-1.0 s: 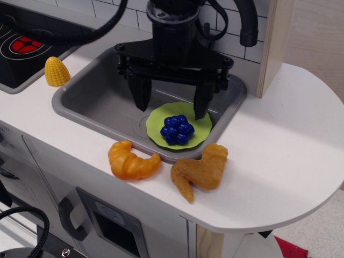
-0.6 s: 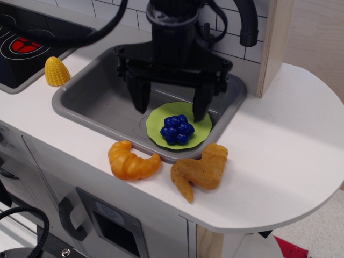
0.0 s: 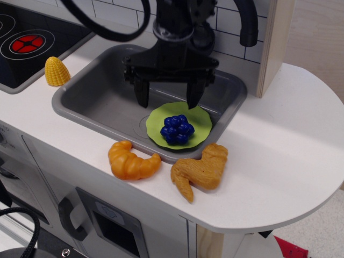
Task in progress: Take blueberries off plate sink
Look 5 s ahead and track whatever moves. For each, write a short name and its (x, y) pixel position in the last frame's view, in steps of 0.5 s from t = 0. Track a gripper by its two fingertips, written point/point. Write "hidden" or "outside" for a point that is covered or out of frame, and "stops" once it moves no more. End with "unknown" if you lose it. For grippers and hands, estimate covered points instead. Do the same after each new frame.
blue toy blueberry cluster: (177, 130) (177, 130) (177, 130) (178, 129) (181, 128) (180, 117) (152, 91) (129, 95) (127, 94) (124, 99) (124, 99)
black robot gripper: (144, 107)/(191, 109) (150, 119)/(194, 119) (156, 130)/(198, 128) (158, 132)/(198, 130) (166, 131)/(197, 128) (167, 117)/(196, 113) (138, 91)/(165, 86) (117, 96)/(143, 91) (116, 95)/(140, 91) (103, 95)/(140, 88) (105, 70)/(146, 60)

